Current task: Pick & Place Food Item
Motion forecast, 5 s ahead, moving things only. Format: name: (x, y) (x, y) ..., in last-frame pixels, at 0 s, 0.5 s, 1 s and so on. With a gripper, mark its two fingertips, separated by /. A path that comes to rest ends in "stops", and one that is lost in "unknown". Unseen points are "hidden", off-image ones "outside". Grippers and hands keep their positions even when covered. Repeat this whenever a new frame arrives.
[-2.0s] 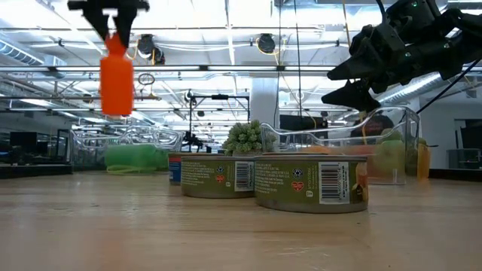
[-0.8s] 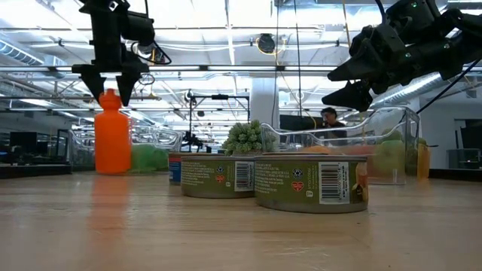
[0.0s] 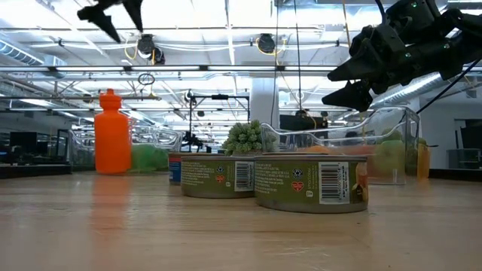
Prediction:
blue and pink salmon can: (196, 169) (196, 169) (196, 169) (196, 169) (189, 169) (171, 169) (153, 169) (149, 167) (166, 161) (184, 156) (216, 114)
green-labelled can: (221, 177) (221, 177) (221, 177) (221, 177) (222, 177) (225, 178) (227, 178) (232, 179) (241, 179) (250, 179) (253, 179)
green-labelled can: (311, 184) (311, 184) (311, 184) (311, 184) (313, 184) (317, 184) (321, 184) (329, 185) (343, 186) (356, 186) (361, 187)
robot's left gripper: (121, 43)/(142, 32) (167, 14)/outside (202, 80)/(210, 54) (208, 146)/(222, 147) (194, 163)/(205, 148) (140, 152)/(155, 140) (124, 152)/(142, 150) (99, 162)/(116, 163) (87, 173)/(90, 173) (167, 159)/(168, 158) (189, 109)/(190, 109)

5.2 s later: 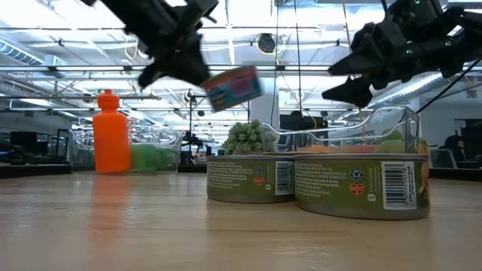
blue and pink salmon can: (233, 88) (259, 66) (292, 83) (293, 82) (293, 82) (296, 94) (299, 109) (303, 123) (310, 133) (312, 148) (303, 153)
robot's left gripper: (216, 88)/(217, 87) (245, 67)/(246, 66) (277, 79)/(277, 78) (278, 76)/(279, 75) (280, 74)/(280, 73) (280, 73)/(281, 73) (276, 68)/(278, 66) (254, 31)/(257, 29) (251, 46)/(253, 44) stops
robot's right gripper: (326, 72)/(320, 95) (341, 33)/(331, 60) (338, 49)/(332, 73) (317, 61)/(317, 85) (312, 47)/(307, 81) (301, 61)/(299, 92) (301, 76)/(301, 93) (307, 109)/(310, 124) (316, 125)/(317, 135) (315, 123)/(314, 134) (315, 133)/(319, 131)

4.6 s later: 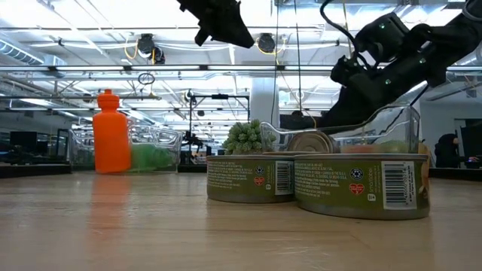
blue and pink salmon can: (312, 151) (300, 153) (300, 153) (299, 154) (294, 166) hidden hidden hidden hidden hidden hidden
robot's left gripper: (251, 46)/(253, 44) (251, 46)/(254, 44) (252, 47)/(254, 45) (253, 51)/(255, 49) (253, 51)/(255, 49) (250, 62)/(252, 60) (262, 82)/(264, 78) (278, 122)/(280, 119) (272, 131)/(284, 119) (253, 146)/(272, 136) (210, 184)/(224, 184)
robot's right gripper: (314, 127)/(315, 134) (314, 132)/(319, 130) (306, 122)/(311, 124) (309, 135)/(316, 124) (291, 130)/(296, 128) (299, 104)/(298, 114) (313, 65)/(300, 85) (352, 9)/(324, 42) (358, 29)/(334, 54) (358, 40)/(335, 62) (358, 40)/(334, 62)

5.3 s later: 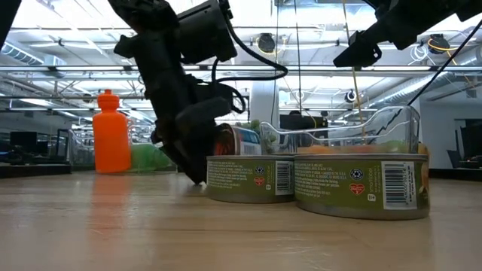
blue and pink salmon can: (236, 153) (231, 153) (236, 153) (246, 152) (248, 152) (249, 152) (249, 152) (250, 152) (252, 153) (261, 153) (266, 153)
robot's left gripper: (184, 189)/(195, 192) (192, 117)/(197, 114) (231, 114)/(221, 122) (238, 120)/(227, 128) (246, 117)/(232, 120) (238, 125)/(241, 119) (251, 113)/(251, 105) (252, 128)/(252, 127) (243, 135)/(256, 126) (249, 134)/(260, 119) (252, 134)/(250, 125)

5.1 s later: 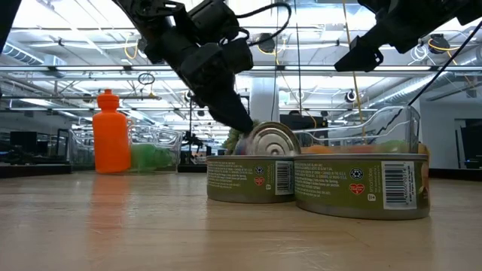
blue and pink salmon can: (267, 153) (269, 153) (270, 153) (270, 152) (272, 153) (272, 154) (276, 138) (279, 91) (292, 113) (296, 124) (301, 133)
robot's left gripper: (253, 133)/(251, 125) (257, 131)/(261, 119) (255, 112)/(270, 100) (260, 123)/(287, 107) (251, 132)/(277, 125) (252, 144)/(270, 144) (262, 129)/(271, 119) (263, 62)/(271, 49) (280, 117)/(289, 105) (277, 125)/(289, 111) (276, 122)/(296, 98)
robot's right gripper: (358, 43)/(335, 67) (359, 44)/(336, 68) (358, 44)/(336, 68) (358, 44)/(336, 67) (358, 42)/(336, 67) (359, 44)/(337, 68) (361, 46)/(338, 70) (346, 54)/(331, 71) (343, 56)/(330, 70) stops

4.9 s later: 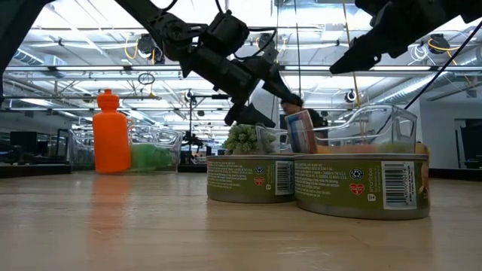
blue and pink salmon can: (301, 132) (301, 133) (287, 139) (291, 143) stops
green-labelled can: (253, 179) (253, 179) (253, 179) (253, 179) (253, 179) (252, 176) (250, 172) (250, 170) (251, 171) (252, 172) (225, 172)
robot's left gripper: (274, 126)/(295, 103) (269, 64)/(281, 32) (271, 57)/(280, 21) (266, 64)/(274, 28) (238, 122)/(252, 94) (207, 166)/(230, 167) (167, 184)/(191, 197) (185, 172)/(208, 183) (243, 161)/(253, 176) (242, 165)/(240, 162) (206, 173)/(197, 154)
robot's right gripper: (343, 57)/(330, 71) (331, 83)/(327, 91) (292, 114)/(291, 121) (318, 73)/(310, 90) (344, 40)/(325, 66) (341, 43)/(322, 68) stops

